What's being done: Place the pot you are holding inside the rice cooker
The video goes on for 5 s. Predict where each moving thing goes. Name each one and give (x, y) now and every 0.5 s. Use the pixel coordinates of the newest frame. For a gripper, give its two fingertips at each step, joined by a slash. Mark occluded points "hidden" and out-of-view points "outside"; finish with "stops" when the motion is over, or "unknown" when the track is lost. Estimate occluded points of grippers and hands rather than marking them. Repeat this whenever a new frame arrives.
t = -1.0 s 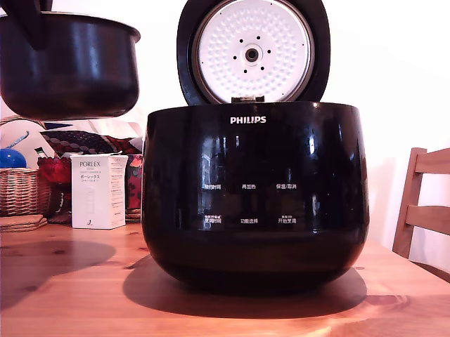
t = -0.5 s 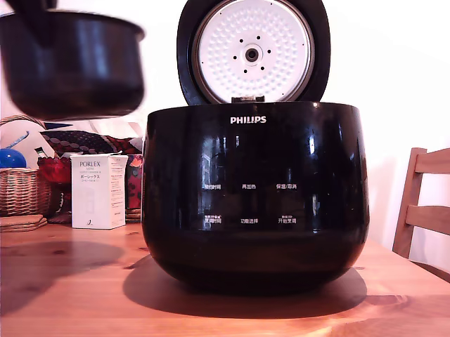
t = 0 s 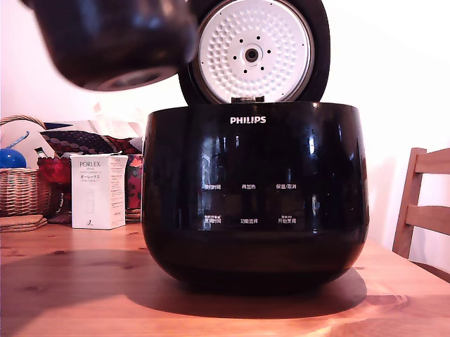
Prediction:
black inner pot: (112, 32) (161, 31) (208, 30) (233, 23) (242, 42) (242, 57) (243, 73) (244, 96) (245, 106) (247, 119) (247, 119)
black robot gripper: outside outside outside outside outside outside (204, 68)/(212, 66) (208, 90)/(216, 87) (210, 99)/(217, 96) (212, 110)/(219, 106) (215, 109)/(222, 105)

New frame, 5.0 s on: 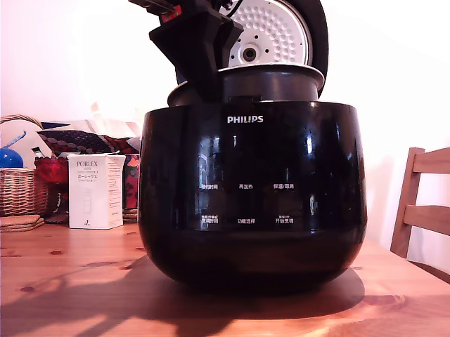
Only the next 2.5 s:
black inner pot: (247, 119) (252, 132) (251, 143) stops
black robot gripper: (215, 109)/(222, 105) (225, 107)/(233, 104) (226, 101)/(234, 97) (229, 69)/(236, 67) (194, 70)/(199, 67) (150, 39)/(155, 37)

